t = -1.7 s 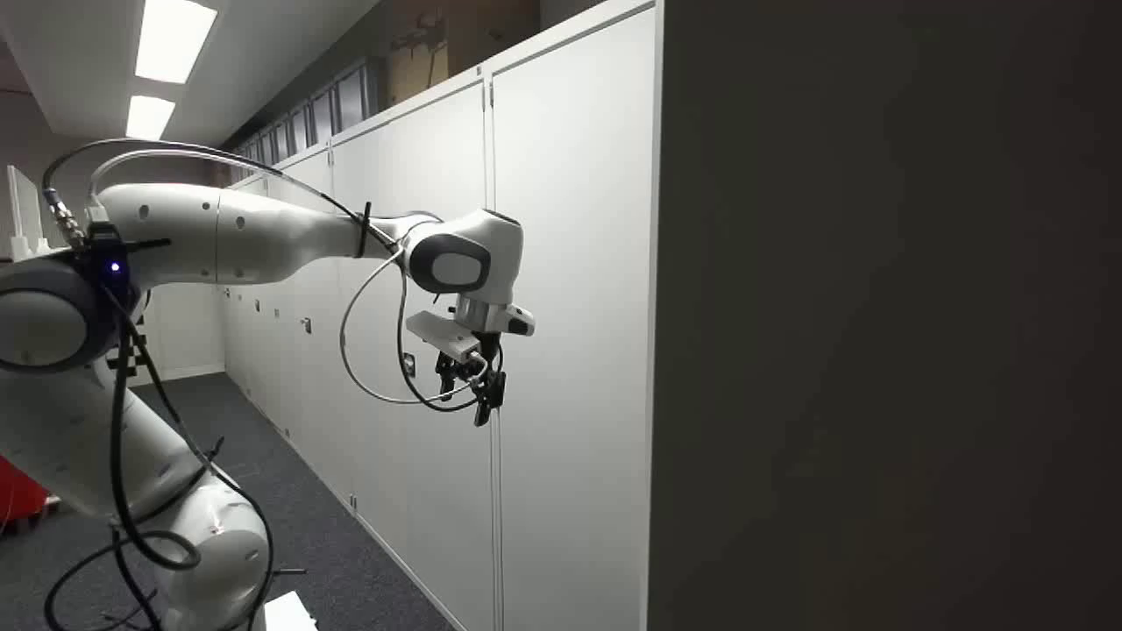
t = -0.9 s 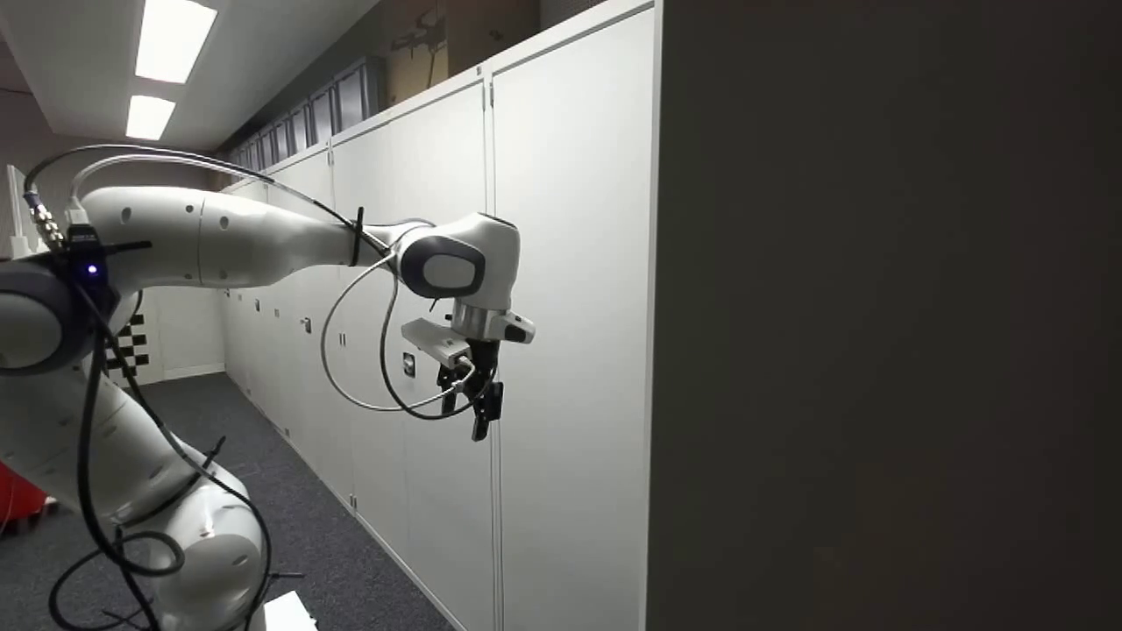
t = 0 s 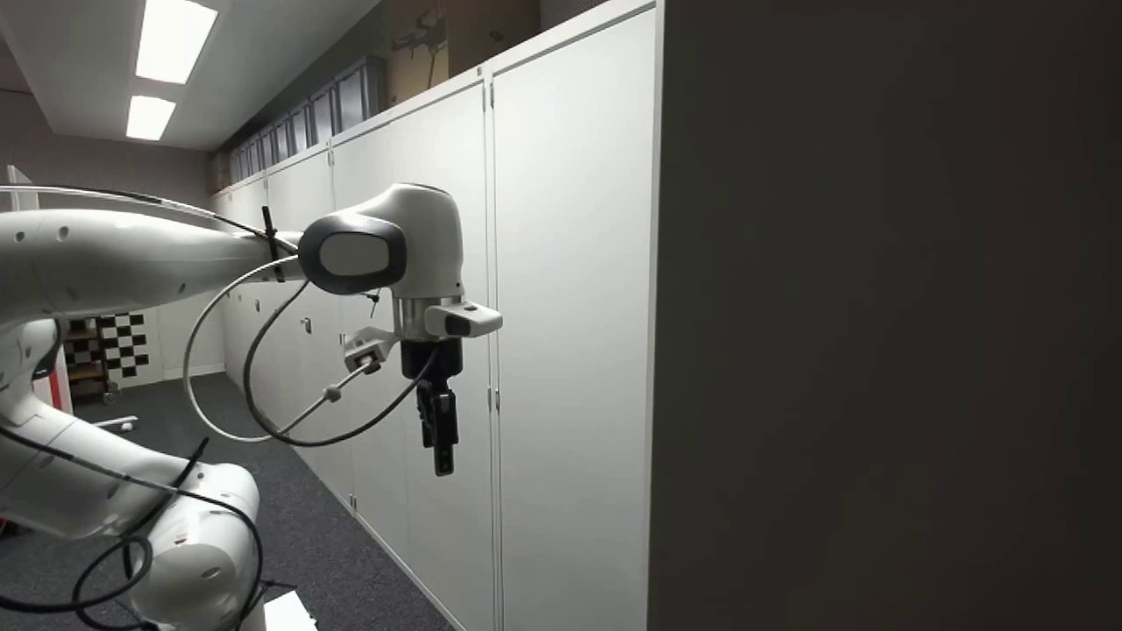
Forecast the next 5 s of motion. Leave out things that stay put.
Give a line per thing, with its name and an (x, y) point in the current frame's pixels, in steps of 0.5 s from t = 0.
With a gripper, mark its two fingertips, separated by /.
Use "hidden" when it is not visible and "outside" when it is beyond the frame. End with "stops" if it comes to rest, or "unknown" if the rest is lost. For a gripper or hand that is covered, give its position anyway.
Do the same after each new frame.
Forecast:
gripper: (447, 474)/(434, 449) (416, 509)/(417, 472) (412, 548)/(422, 500) (454, 522)/(458, 482) (485, 457)/(481, 432) (551, 423)/(526, 408) (606, 395)/(566, 385) (623, 386)/(580, 370) (650, 381)/(604, 362) (665, 371)/(618, 352) (678, 364)/(629, 348)

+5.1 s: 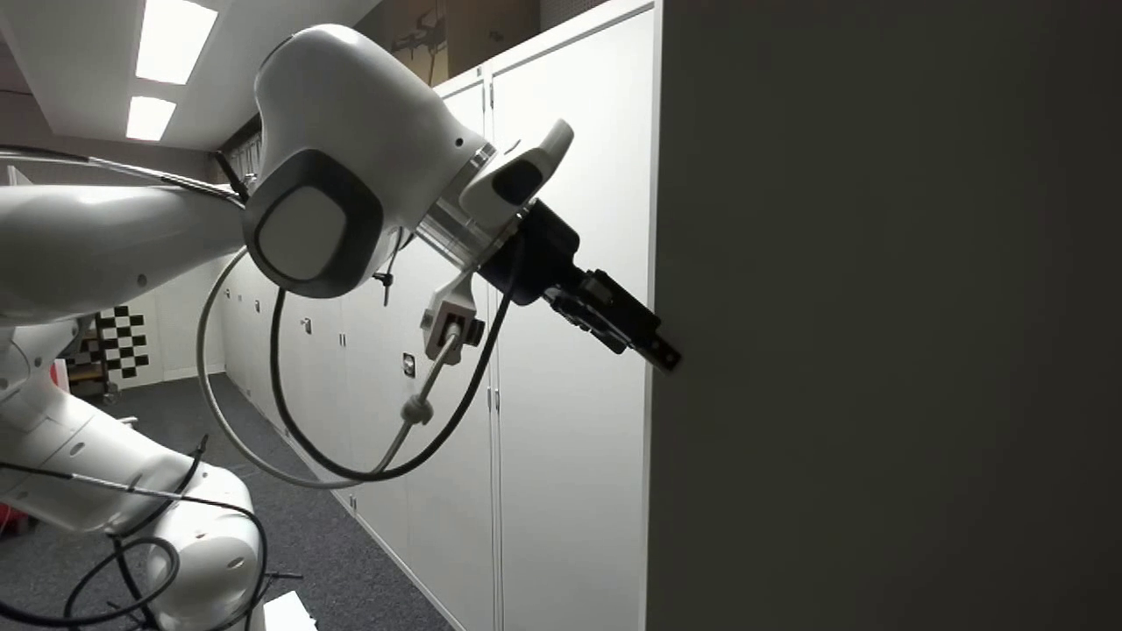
gripper: (680, 365)/(631, 349) (700, 356)/(648, 342) (700, 351)/(648, 338) (685, 337)/(635, 328) (663, 309)/(616, 309) (657, 298)/(612, 302) (652, 294)/(608, 299) (647, 294)/(604, 298) (643, 300)/(600, 302) (642, 310)/(599, 308) (645, 313)/(603, 308)

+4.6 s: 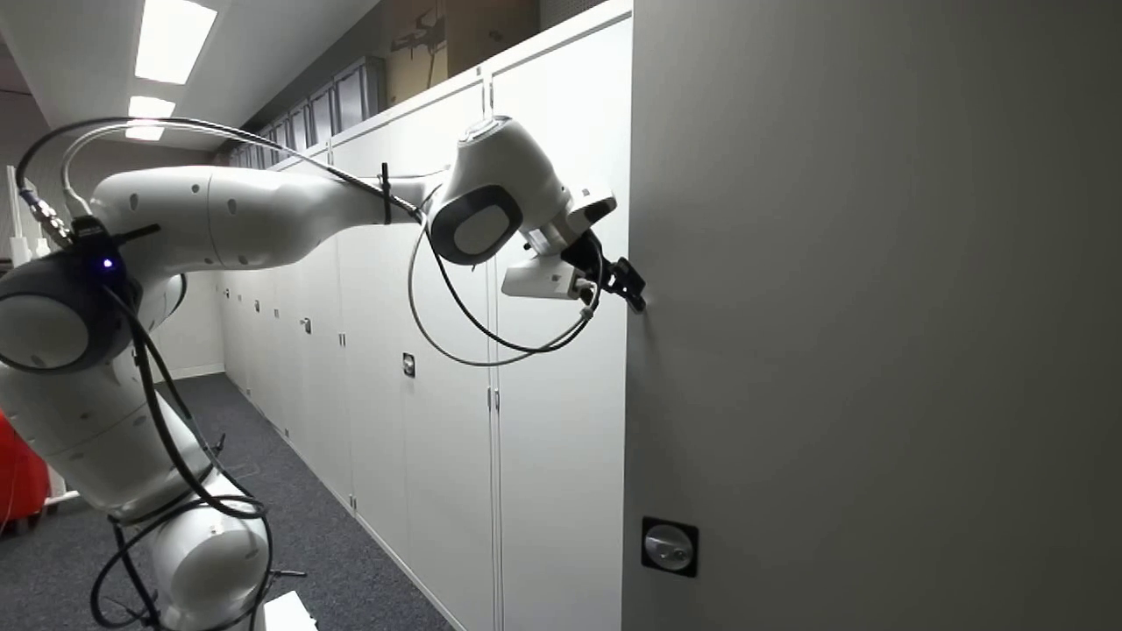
grey metal cabinet door: (875, 315) (877, 315) (880, 315) (884, 315) (887, 315) stops
gripper: (642, 310)/(599, 308) (646, 313)/(604, 308) (651, 313)/(610, 306) (659, 311)/(617, 304) (665, 309)/(625, 303) (671, 308)/(630, 303) (675, 308)/(635, 304) (678, 310)/(638, 306) (678, 313)/(638, 309) (676, 319)/(636, 315) (653, 363)/(613, 352)

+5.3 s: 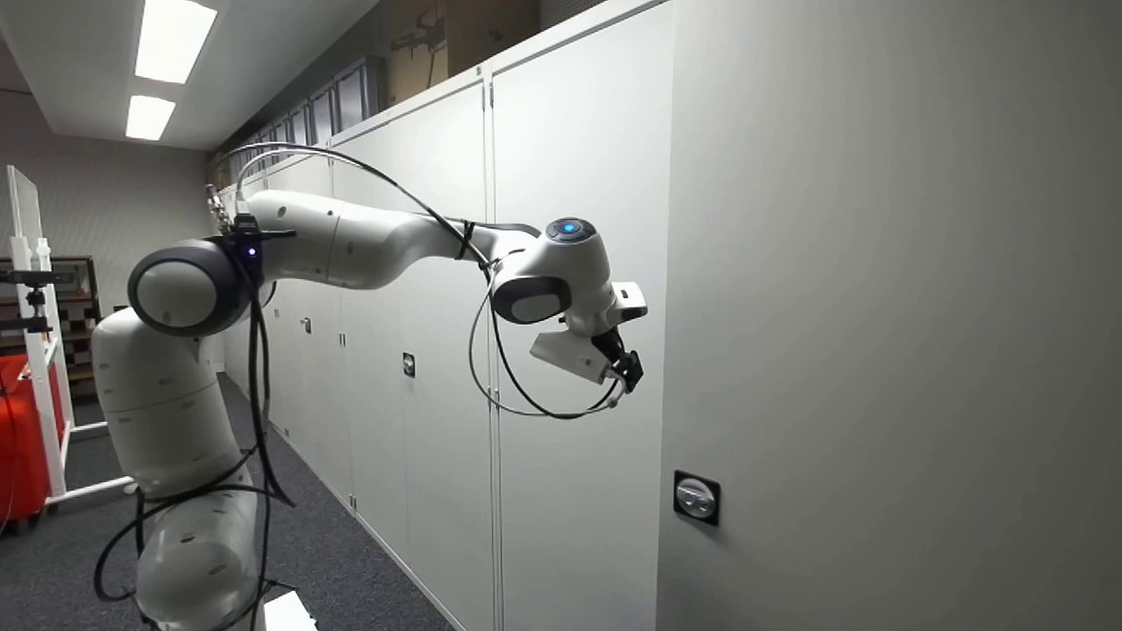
gripper: (629, 391)/(591, 376) (607, 439)/(571, 413) (604, 489)/(573, 448) (610, 503)/(586, 453) (611, 533)/(596, 476) (612, 541)/(600, 482) (616, 550)/(603, 491) (629, 550)/(614, 491) stops

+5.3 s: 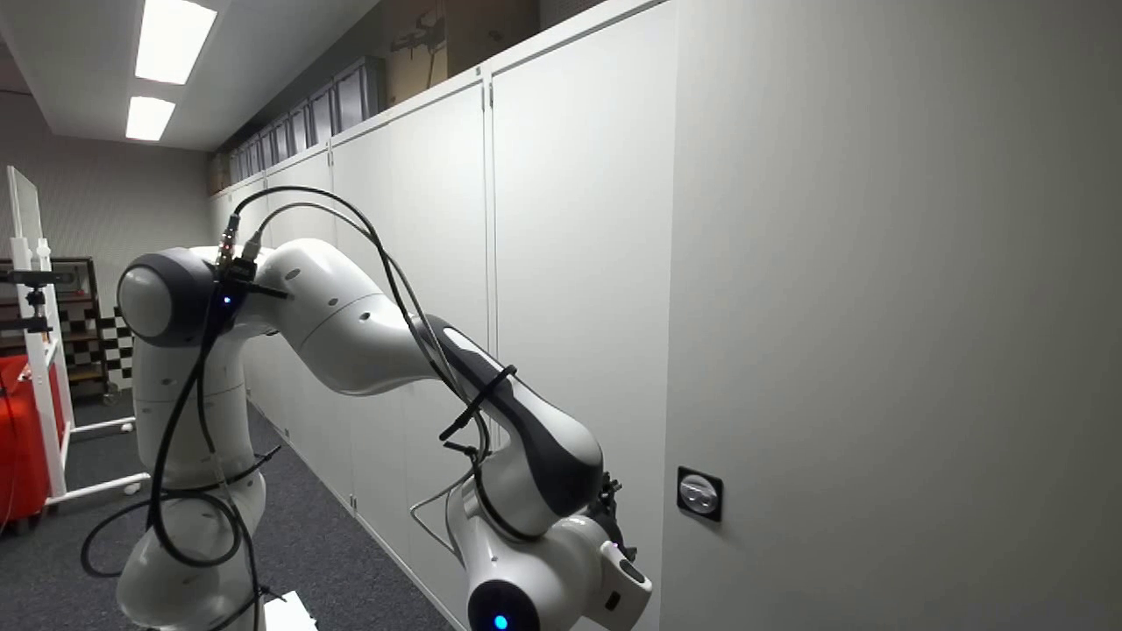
gripper: (629, 551)/(615, 491) (629, 551)/(615, 491) (629, 551)/(615, 491) (637, 549)/(623, 489) (652, 554)/(642, 494) (655, 549)/(649, 492) (653, 541)/(647, 488) (659, 537)/(655, 487) (674, 536)/(676, 488) stops

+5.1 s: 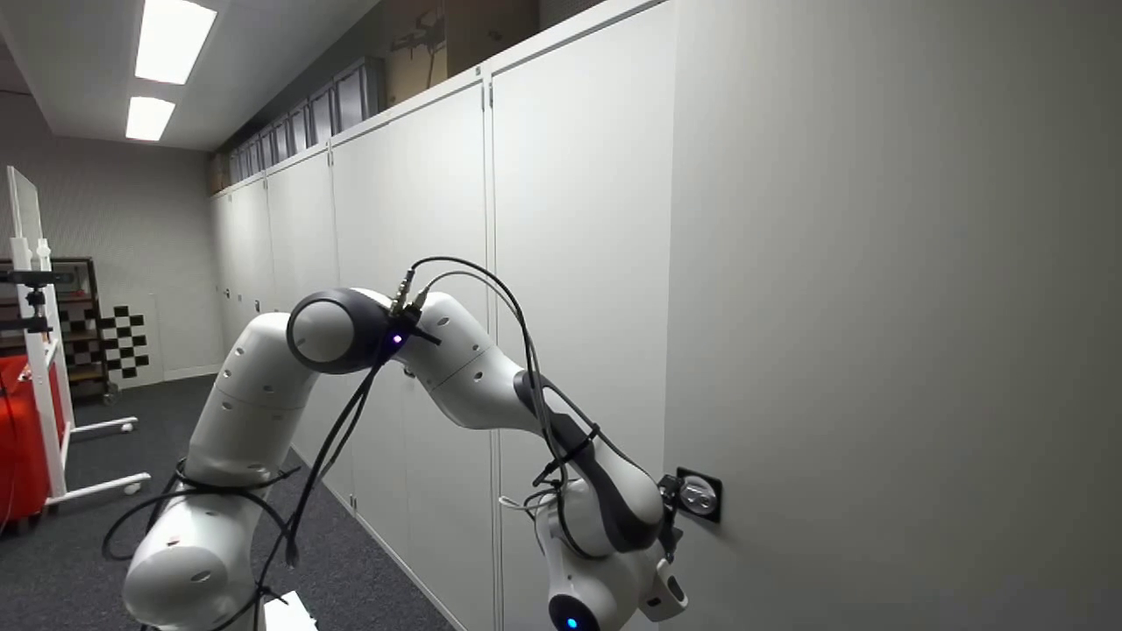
gripper: (676, 531)/(680, 486) (682, 523)/(685, 486) (686, 504)/(687, 483) (686, 509)/(688, 479) (686, 509)/(688, 480) (686, 515)/(688, 482) (686, 514)/(688, 482) (692, 511)/(694, 479) stops

